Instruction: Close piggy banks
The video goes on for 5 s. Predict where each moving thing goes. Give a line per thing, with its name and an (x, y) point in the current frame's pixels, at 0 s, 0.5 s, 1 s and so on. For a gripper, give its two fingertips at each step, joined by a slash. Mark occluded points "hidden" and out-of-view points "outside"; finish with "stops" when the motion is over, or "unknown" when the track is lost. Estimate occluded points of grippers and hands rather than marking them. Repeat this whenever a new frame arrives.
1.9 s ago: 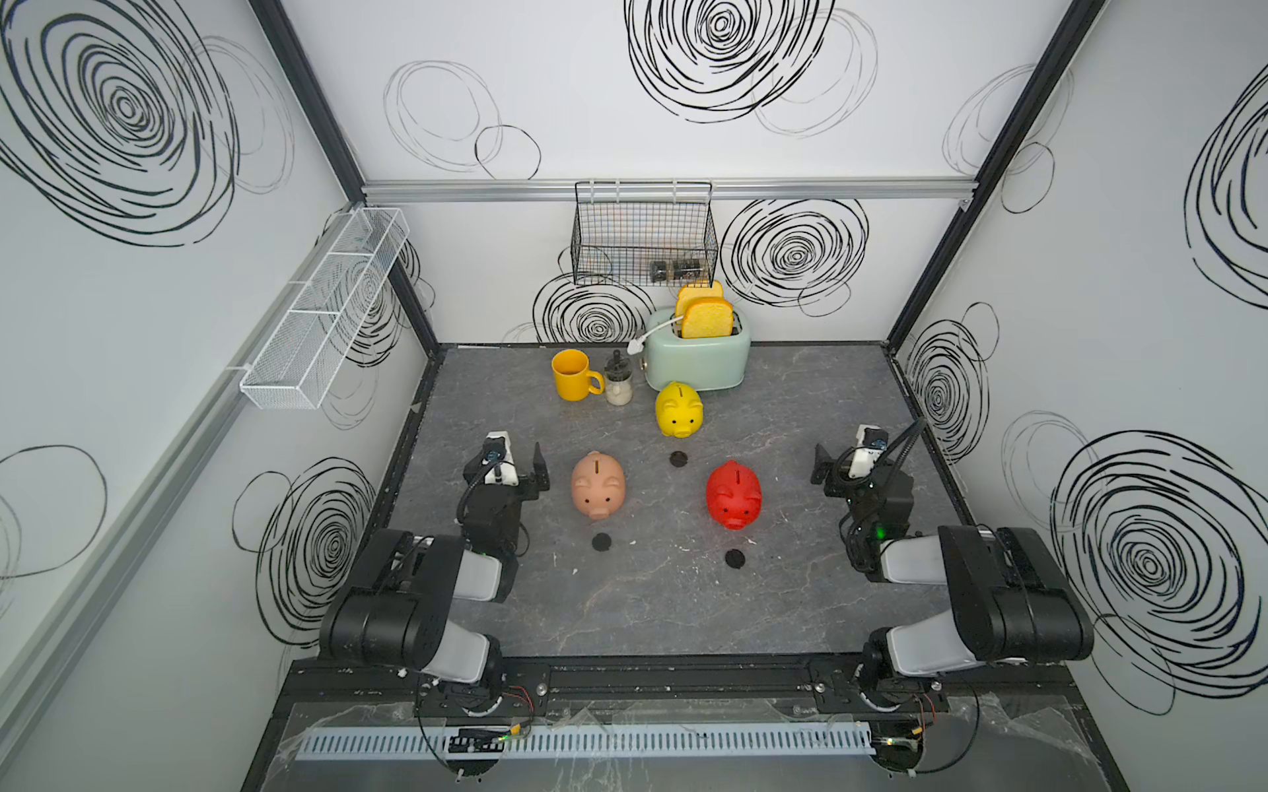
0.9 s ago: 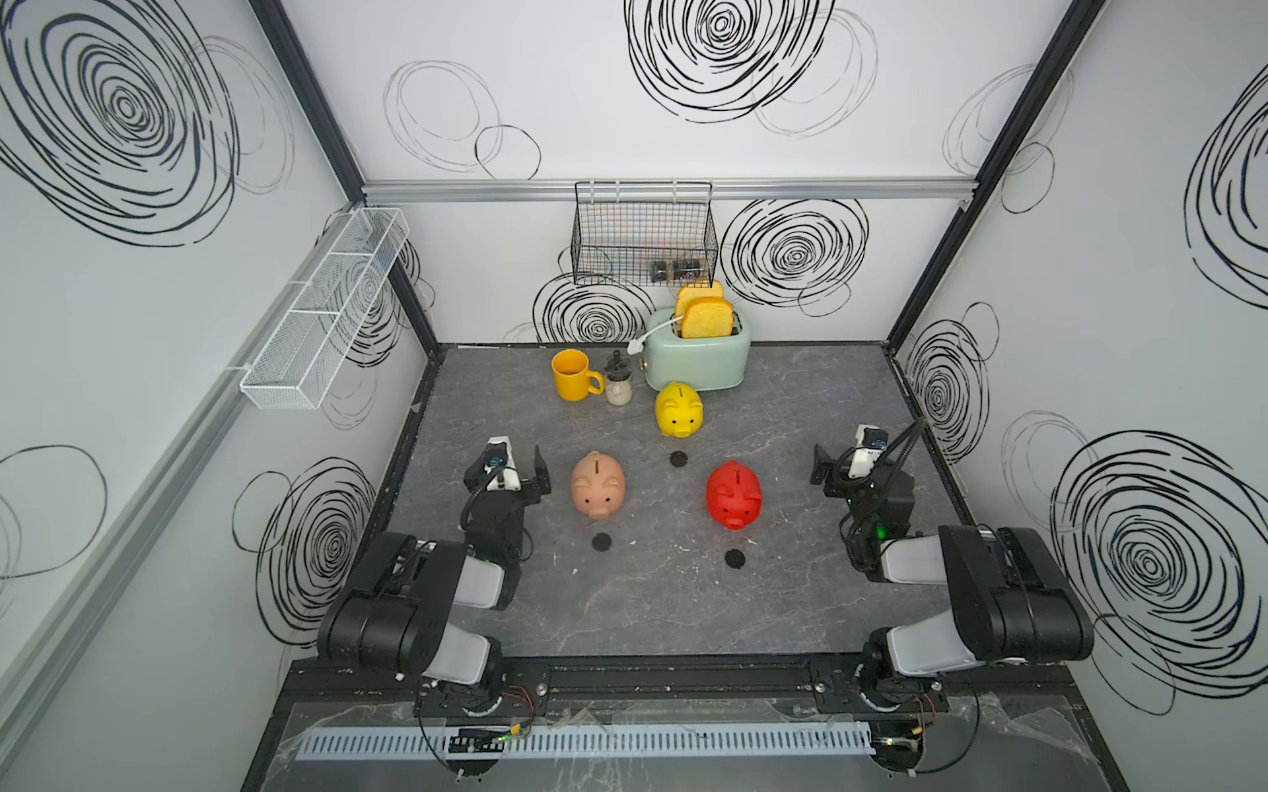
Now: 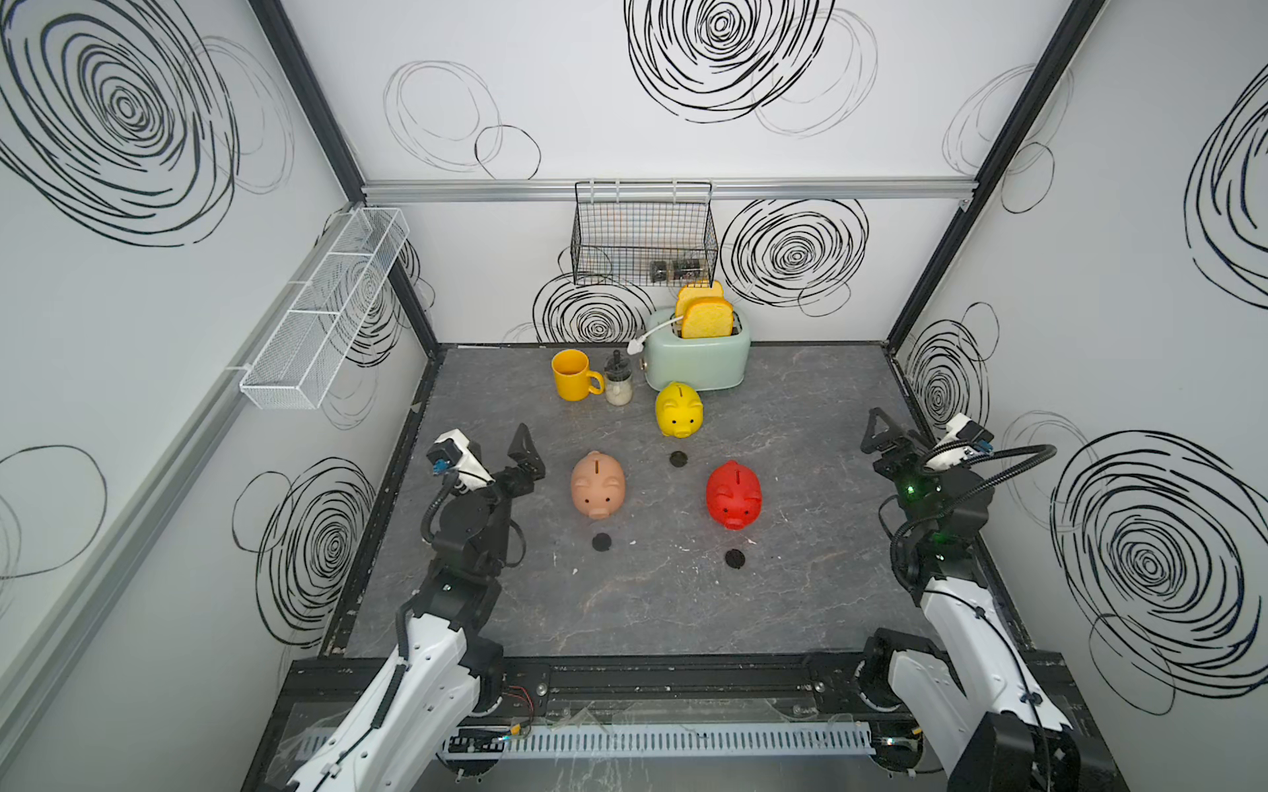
robot's left gripper: (477, 443)/(523, 426) (523, 468)/(561, 455) (557, 489)/(596, 479) (569, 490)/(603, 481) (566, 490)/(596, 482) (568, 487)/(594, 480) stops
robot's right gripper: (874, 410)/(906, 431) (775, 412)/(798, 420) (658, 421)/(682, 429) (622, 446)/(647, 456) (614, 456)/(639, 465) (611, 455)/(634, 465) (609, 459)/(632, 469) stops

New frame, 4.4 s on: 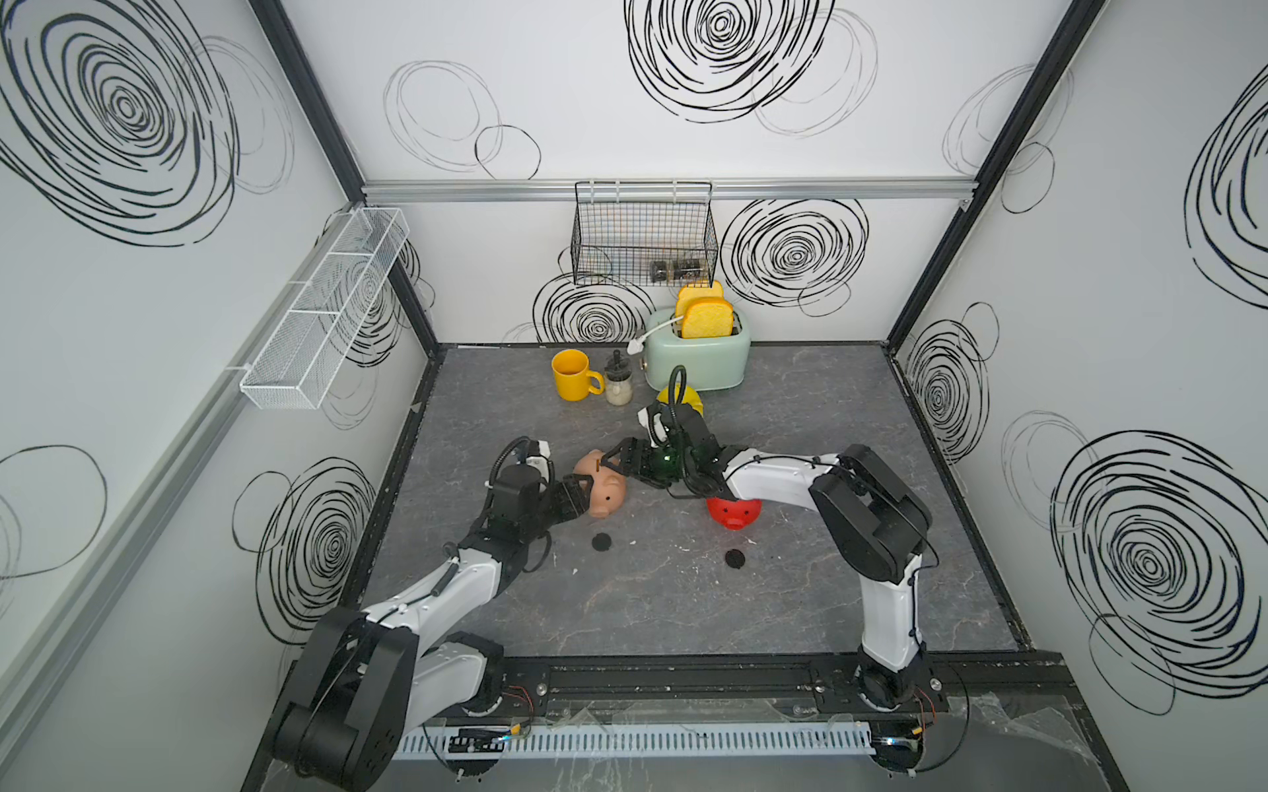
robot's left gripper: (570, 487)/(592, 479) (573, 483)/(590, 477) (573, 480)/(588, 475) (569, 476)/(582, 471) (565, 475)/(577, 469) (561, 475)/(572, 469) (560, 474)/(571, 468) (559, 473)/(570, 467) (556, 473)/(566, 467) (552, 499)/(565, 490) (549, 502)/(566, 491)

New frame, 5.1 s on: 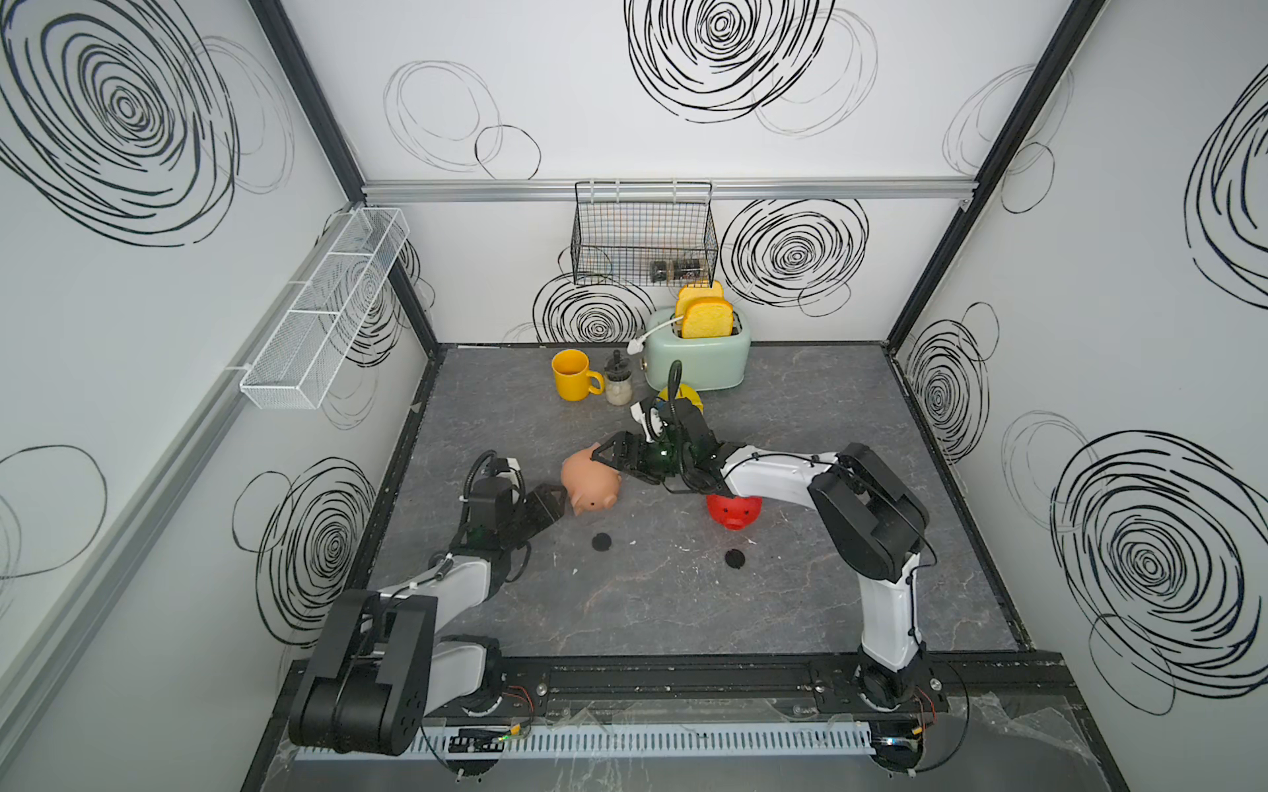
robot's right gripper: (592, 455)/(618, 466) (592, 455)/(619, 465) (589, 447)/(618, 455) (584, 440)/(612, 448) (579, 440)/(605, 449) (576, 437)/(600, 448) (573, 437)/(596, 449) (562, 441)/(587, 452) (554, 443)/(582, 450) (550, 446)/(580, 451) (538, 455)/(571, 456)

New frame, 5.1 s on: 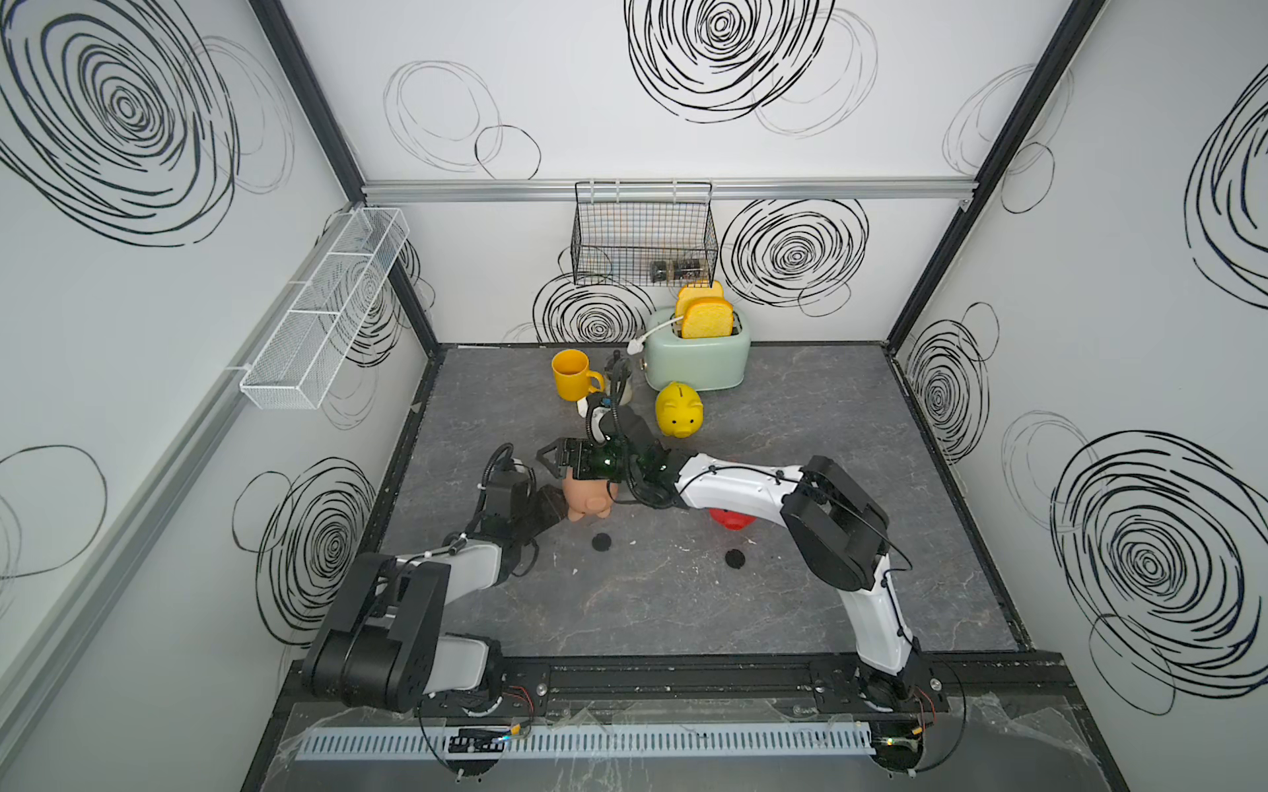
robot's left gripper: (545, 507)/(565, 495) (540, 507)/(561, 494) (535, 505)/(555, 491) (524, 476)/(549, 460) (509, 467)/(551, 452) (486, 470)/(529, 453) stops
robot's right gripper: (537, 455)/(570, 456) (528, 471)/(563, 466) (521, 476)/(558, 463) (564, 456)/(606, 442) (572, 477)/(614, 462) (574, 505)/(616, 488) (574, 511)/(616, 493) (581, 515)/(622, 495) (589, 515)/(630, 494) stops

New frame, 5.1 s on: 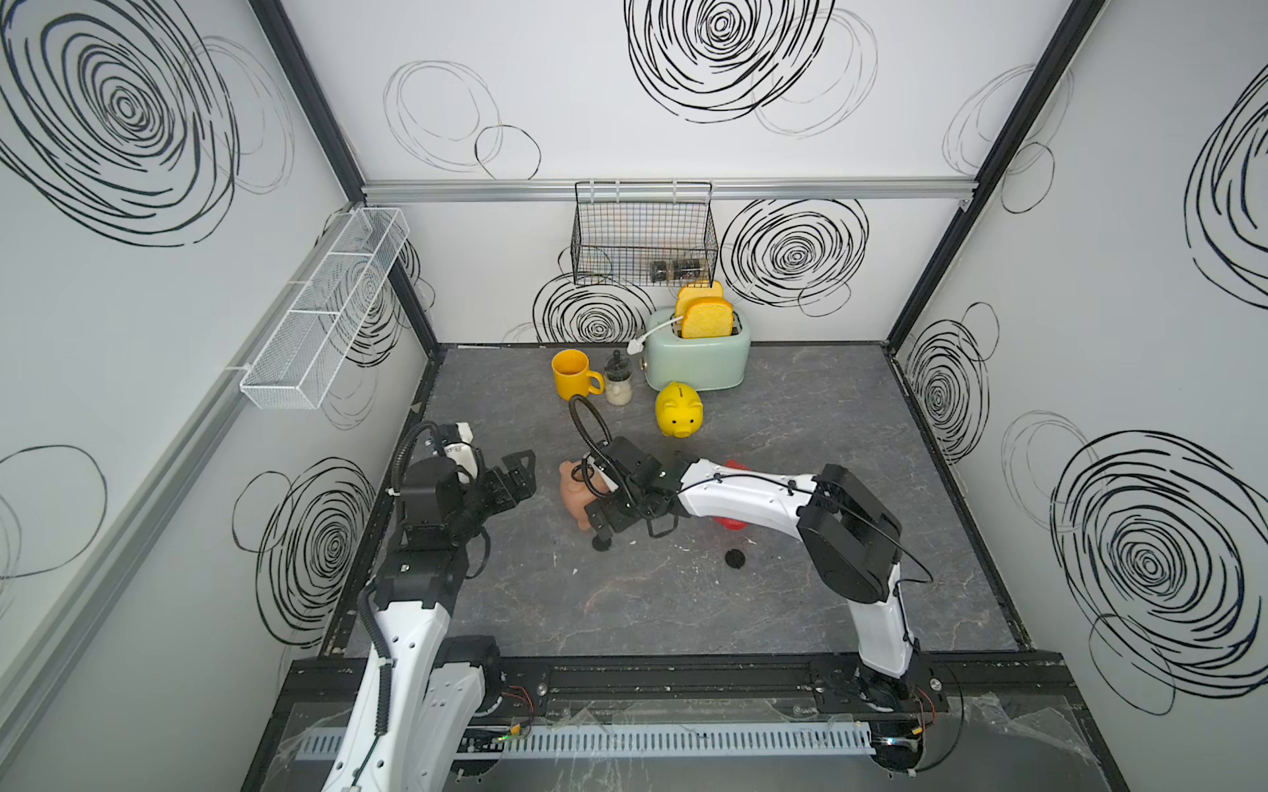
robot's left gripper: (490, 471)/(532, 455) (491, 471)/(534, 455) (495, 472)/(538, 457) (495, 472)/(538, 457) (496, 473)/(539, 457) (499, 473)/(542, 459) (525, 456)/(565, 438) (534, 427)/(571, 409) (551, 445)/(584, 427) (555, 449)/(586, 432) (558, 462)/(588, 445)
robot's right gripper: (592, 522)/(632, 496) (597, 519)/(636, 494) (603, 521)/(642, 495) (611, 519)/(650, 494) (618, 516)/(657, 492) (623, 512)/(663, 490) stops

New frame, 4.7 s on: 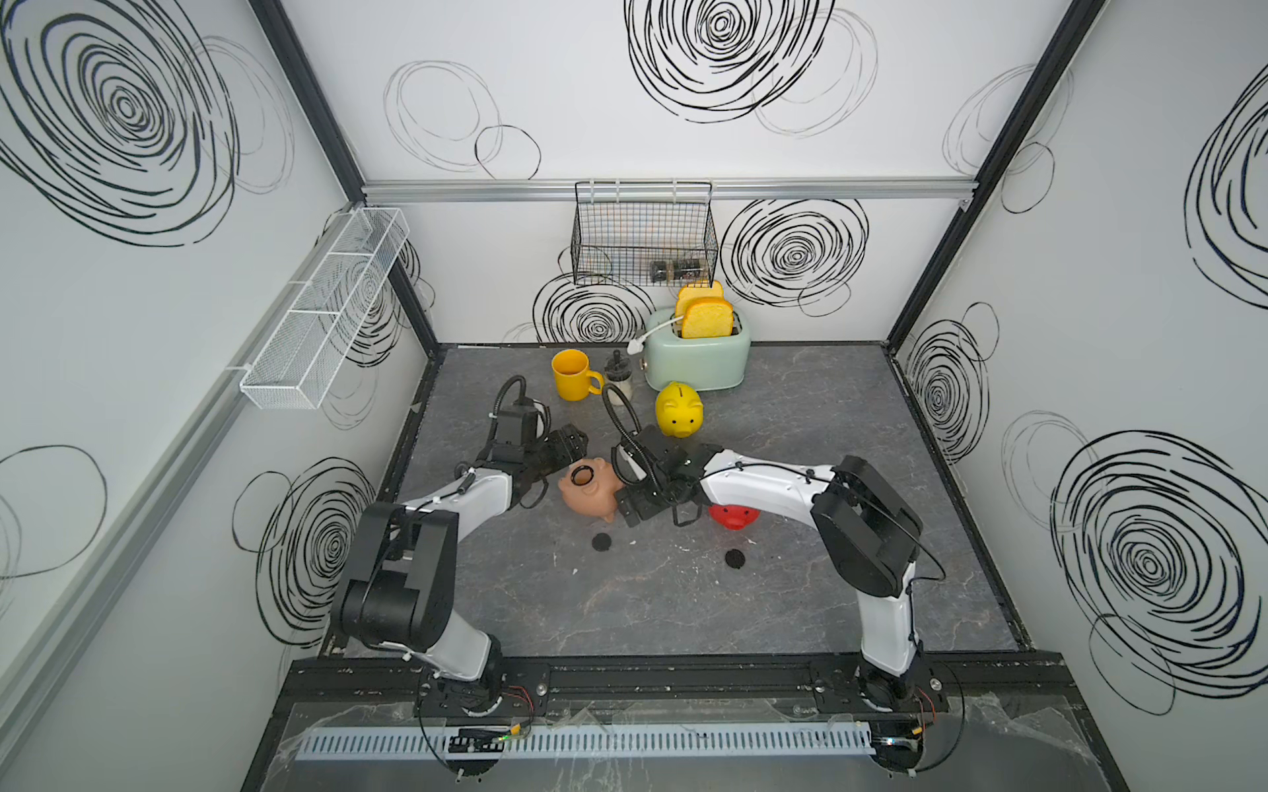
robot's left gripper: (556, 455)/(587, 438) (560, 463)/(590, 446) (564, 470)/(594, 453) (570, 479)/(601, 464) (568, 494)/(602, 479) (550, 472)/(585, 454) (555, 458)/(587, 441) (561, 456)/(589, 440) (566, 470)/(592, 453) (567, 477)/(593, 460) (570, 487)/(596, 471)
robot's right gripper: (622, 508)/(661, 486) (624, 504)/(663, 484) (624, 498)/(664, 480) (631, 496)/(671, 480) (632, 491)/(672, 476) (635, 484)/(676, 469) (636, 500)/(673, 480) (626, 514)/(662, 490) (625, 517)/(661, 495) (624, 506)/(660, 487) (628, 497)/(665, 482)

